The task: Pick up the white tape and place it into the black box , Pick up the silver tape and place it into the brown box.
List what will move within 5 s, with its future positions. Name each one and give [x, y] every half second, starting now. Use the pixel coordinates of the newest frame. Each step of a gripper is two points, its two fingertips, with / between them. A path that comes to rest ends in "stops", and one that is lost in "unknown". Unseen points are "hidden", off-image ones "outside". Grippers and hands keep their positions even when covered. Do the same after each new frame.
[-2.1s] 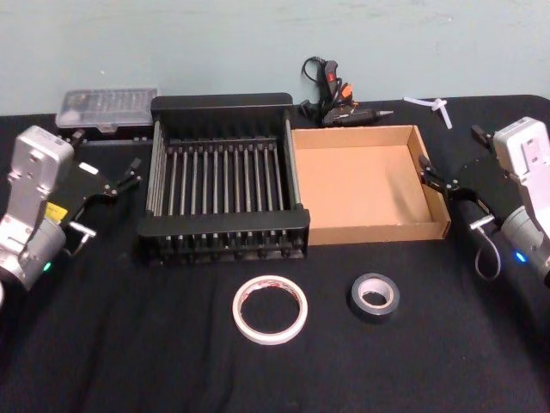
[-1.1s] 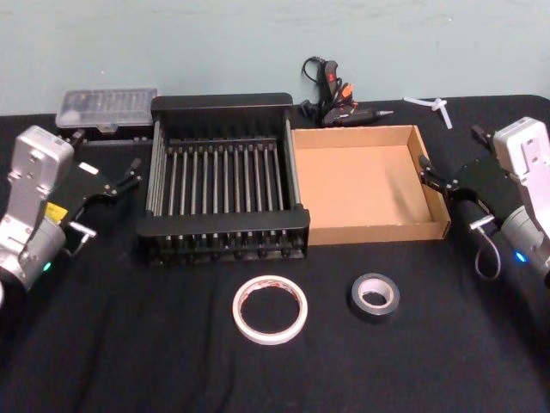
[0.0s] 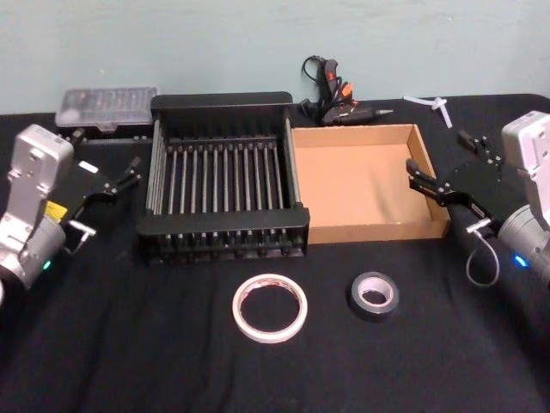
robot's right gripper: [414, 162]/[463, 137] [402, 182]/[449, 159] [388, 222]/[433, 197] [381, 261]/[424, 235] [381, 282]/[423, 255] [379, 288]/[421, 261] [377, 286]/[418, 260] [375, 283]/[415, 258] [373, 286]/[414, 260] [373, 286]/[413, 261] [381, 280]/[405, 265]

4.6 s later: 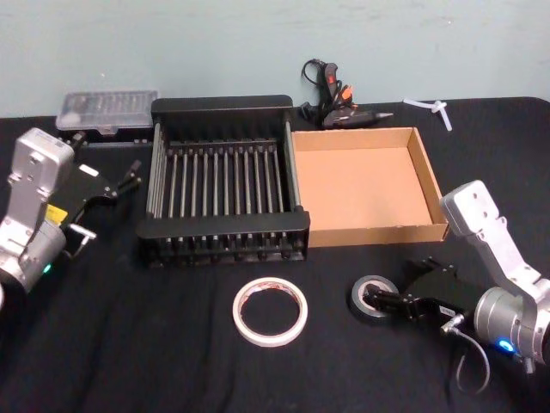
silver tape roll: [375, 297] [376, 292] [381, 289] [376, 283] [381, 245] [384, 200] [383, 169] [378, 165] [370, 171] [366, 180] [365, 187]
robot's right gripper: [374, 285]/[412, 261] [383, 279]/[403, 267] [391, 275]/[398, 271] [387, 267]/[395, 263] [393, 232]/[400, 227] [399, 184]/[407, 178] [398, 149]/[406, 145] [389, 145]/[396, 141] [380, 155]/[387, 151] [376, 161]/[383, 157] [372, 162]/[387, 153]

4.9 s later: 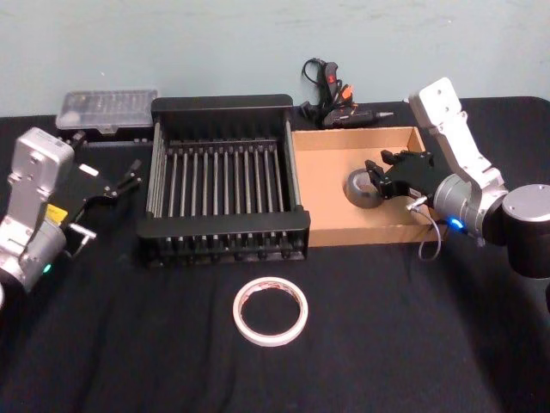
robot's right gripper: [374, 161]/[385, 155] [364, 166]/[394, 149] [359, 167]/[400, 144] [362, 161]/[404, 137] [358, 206]/[399, 179] [339, 249]/[377, 220] [305, 265]/[341, 234] [286, 273]/[320, 240] [276, 287]/[309, 252] [274, 294]/[307, 259] [273, 298]/[305, 262]

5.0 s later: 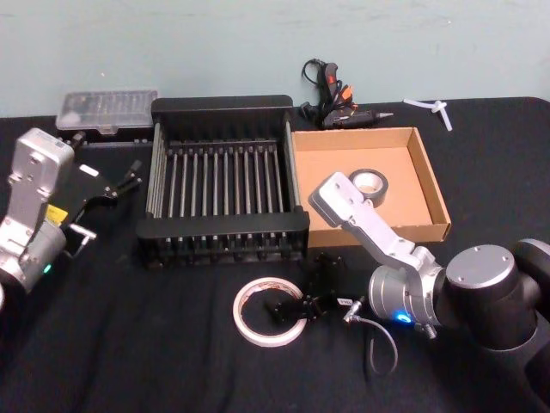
white tape roll: [270, 310] [270, 310] [270, 310] [270, 310] [271, 311] [275, 313] [277, 313] [275, 305] [273, 292] [276, 267] [283, 226]
robot's right gripper: [273, 298]/[305, 262] [274, 297]/[306, 261] [274, 300]/[306, 263] [275, 302]/[306, 265] [278, 297]/[303, 268] [285, 289]/[296, 276] [291, 285]/[295, 281] [290, 276]/[293, 272] [289, 265]/[293, 260] [290, 248]/[294, 243] [304, 198]/[308, 193]

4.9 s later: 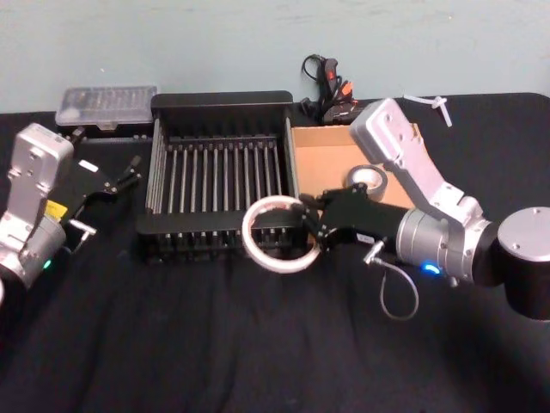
white tape roll: [282, 234] [289, 194] [286, 169] [267, 161] [249, 161] [243, 167] [243, 169] [245, 187] stops
robot's right gripper: [301, 209]/[305, 204] [310, 169]/[315, 164] [308, 146]/[313, 142] [288, 134]/[292, 130] [268, 133]/[272, 129] [260, 140]/[265, 136] [260, 143]/[264, 139] [255, 146]/[267, 136] [246, 154]/[274, 128] [243, 150]/[278, 118] [279, 128]/[320, 94]

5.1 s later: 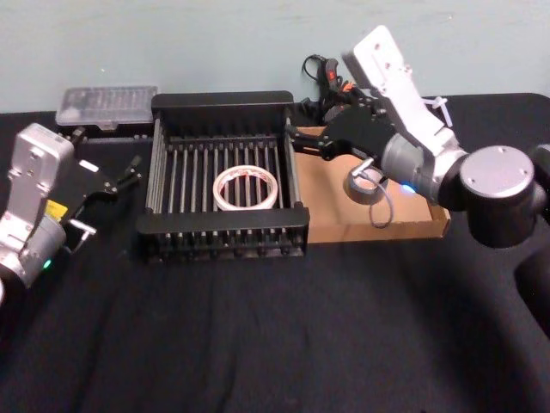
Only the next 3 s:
robot's right gripper: [292, 127]/[333, 93] [350, 141]/[397, 110] [373, 159]/[420, 130] stops

